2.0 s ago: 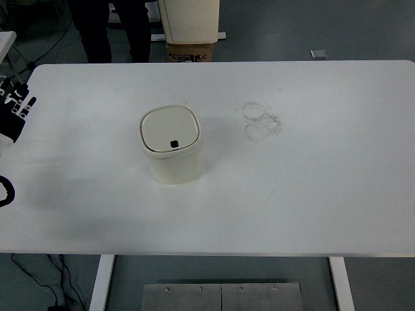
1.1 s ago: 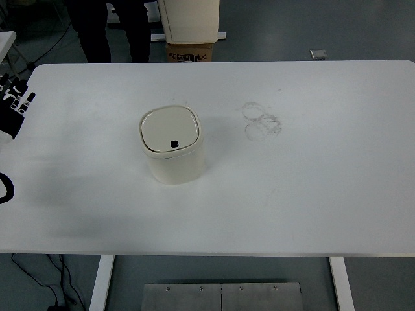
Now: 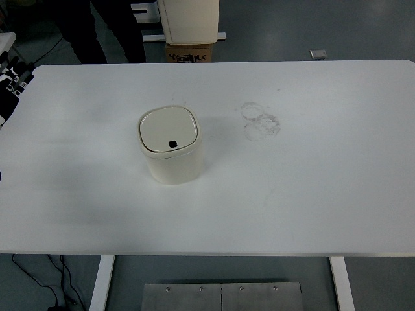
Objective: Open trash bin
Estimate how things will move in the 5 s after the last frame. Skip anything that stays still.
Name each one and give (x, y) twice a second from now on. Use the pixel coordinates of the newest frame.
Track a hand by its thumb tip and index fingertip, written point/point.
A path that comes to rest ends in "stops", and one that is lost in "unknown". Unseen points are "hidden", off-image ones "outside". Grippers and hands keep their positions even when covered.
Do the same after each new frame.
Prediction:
black and white robot hand: (31, 65)/(33, 75) (88, 74)/(86, 64) (117, 80)/(117, 68) (135, 101)/(137, 79) (143, 124)/(151, 96) (160, 146)/(171, 114) (150, 141)/(160, 107) (152, 148)/(163, 113) (156, 162)/(169, 127) (156, 168)/(170, 132) (156, 173)/(171, 138)

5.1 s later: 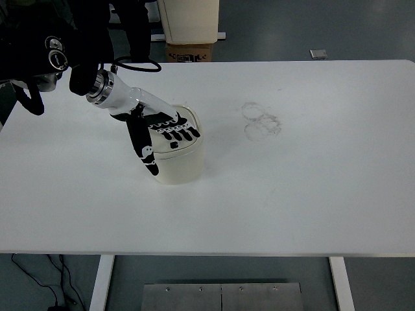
cream trash bin lid: (170, 130) (162, 101) (161, 95) stops
black and white robot hand: (156, 174)/(171, 139) (156, 127)/(168, 89) (135, 71)/(145, 56) (84, 30)/(87, 26) outside outside (5, 69)/(9, 68) (16, 68)/(27, 82) (21, 76)/(31, 90) (35, 96)/(43, 107) (35, 101)/(42, 109)

